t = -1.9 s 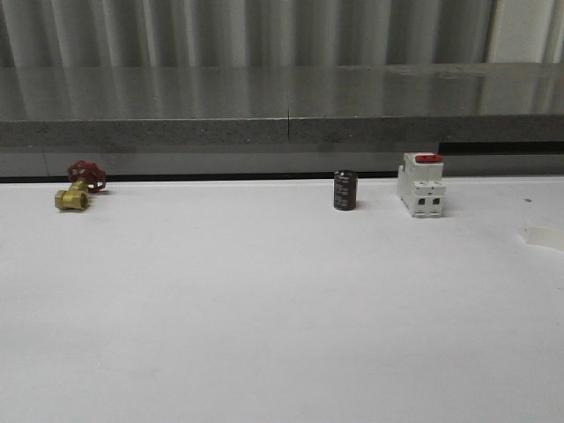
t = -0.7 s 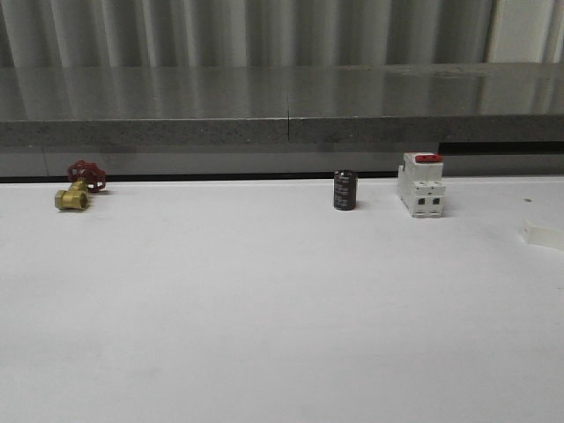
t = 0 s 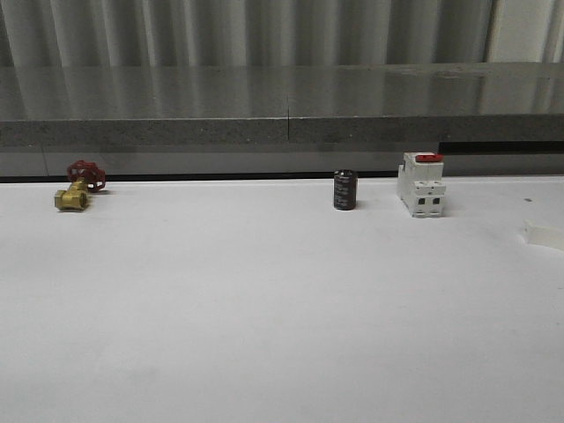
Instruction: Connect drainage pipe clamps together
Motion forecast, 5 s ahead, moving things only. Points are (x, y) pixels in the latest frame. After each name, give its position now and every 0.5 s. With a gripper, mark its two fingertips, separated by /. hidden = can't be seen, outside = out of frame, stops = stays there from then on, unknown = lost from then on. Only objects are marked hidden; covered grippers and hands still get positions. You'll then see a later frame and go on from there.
white half-ring pipe clamp: hidden hidden hidden hidden (81, 226) (159, 245) (181, 249) (183, 259) stops
robot's left gripper: outside outside outside outside outside (138, 237)/(152, 234) (143, 241)/(173, 235) (100, 166)/(108, 166) outside outside outside

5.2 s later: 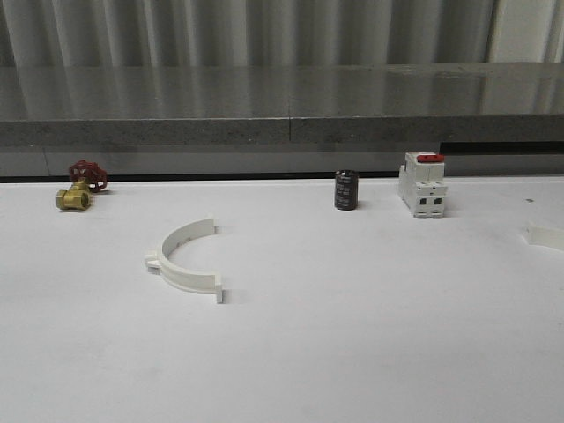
white half-ring pipe clamp: (562, 254) (562, 254) (562, 254) (562, 254) (562, 254) (538, 237) (512, 221) (407, 220) (320, 229) (278, 243) (261, 255)
robot's right gripper: outside outside outside outside outside outside outside (441, 223)/(466, 225) (331, 237)/(352, 237) (283, 249)/(302, 249) (277, 261)/(297, 260)

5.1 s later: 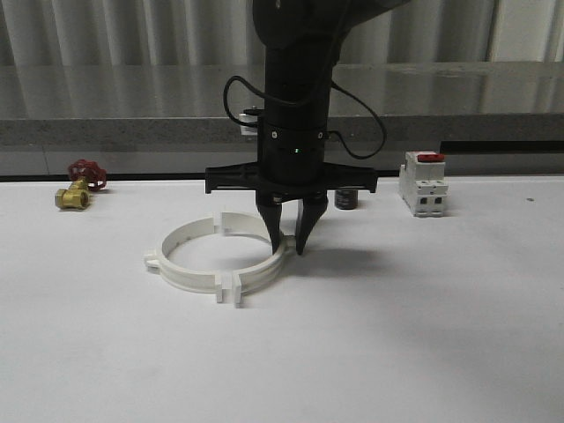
robot's right gripper: (277, 261)/(296, 261) (274, 258)/(292, 258) (255, 257)/(303, 257) (305, 242)/(323, 240) (471, 243)/(471, 243) outside outside stops

